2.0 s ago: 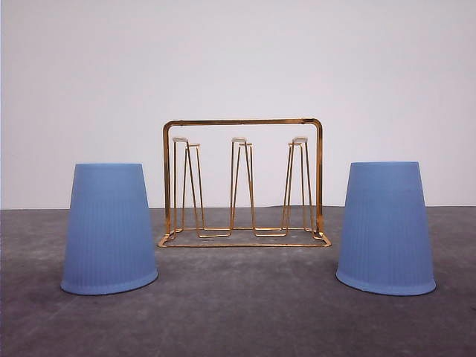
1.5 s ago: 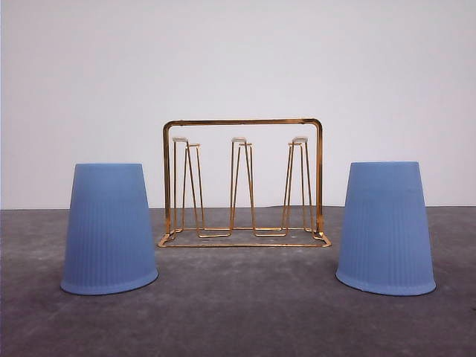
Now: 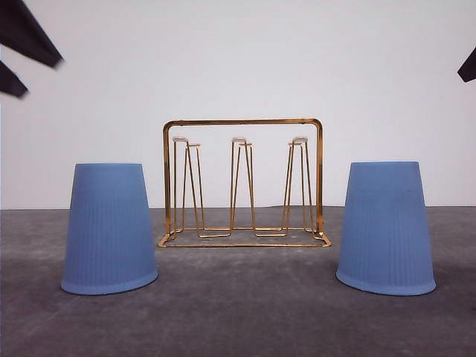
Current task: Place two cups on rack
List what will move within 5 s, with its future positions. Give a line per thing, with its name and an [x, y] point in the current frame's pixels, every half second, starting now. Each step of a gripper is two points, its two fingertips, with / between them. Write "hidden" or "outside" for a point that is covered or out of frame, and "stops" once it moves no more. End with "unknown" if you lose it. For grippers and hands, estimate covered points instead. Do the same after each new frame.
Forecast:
blue ribbed cup: [109, 229] [109, 229] [112, 226] [119, 151] [149, 75] [175, 132] [178, 170] [181, 176] stops
robot's left gripper: [33, 78]/[56, 54] [102, 170]/[143, 157] [116, 200]/[141, 195] [120, 147]/[146, 138] [144, 38]/[169, 31] [173, 116]/[196, 112] [172, 160]/[208, 157] [151, 114]/[185, 101] [85, 141]/[120, 125] [13, 135]/[54, 110] [14, 130]/[55, 105]
robot's right gripper: [451, 70]/[473, 80] [451, 70]/[473, 80] [451, 70]/[473, 80] [451, 70]/[473, 80] [451, 68]/[472, 78] [451, 69]/[472, 78] [450, 68]/[472, 78] [450, 68]/[472, 78] [431, 88]/[462, 105] [369, 166]/[413, 180] [351, 213]/[384, 222]

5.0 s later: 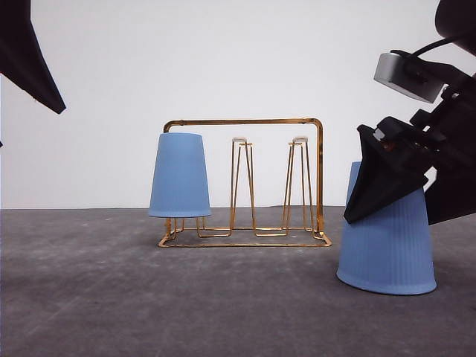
blue ribbed cup: [386, 229] [400, 171] [346, 151] [303, 139] [303, 175] stops
robot's left gripper: [14, 130]/[55, 105] [14, 130]/[55, 105] [13, 130]/[54, 105] [13, 130]/[54, 105] [13, 131]/[54, 105] [13, 130]/[55, 105] [10, 131]/[52, 107] [24, 122]/[28, 120] [38, 115]/[38, 115] [37, 119]/[37, 119] outside
robot's right gripper: [351, 213]/[384, 222] [358, 171]/[388, 182] [299, 57]/[324, 70] [277, 144]/[300, 152] [273, 163]/[309, 175] [312, 98]/[352, 115] [338, 78]/[373, 98] [388, 147]/[393, 150] [388, 145]/[390, 146] stops

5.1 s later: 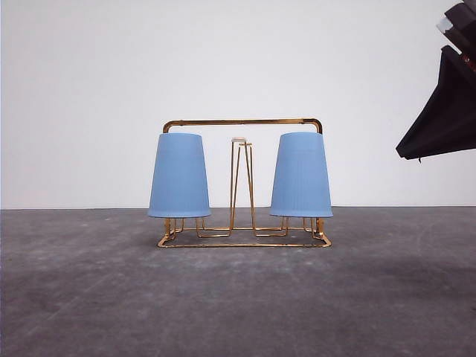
robot's right gripper: [388, 145]/[390, 146] [388, 145]/[390, 146] [388, 143]/[391, 145] outside outside stops

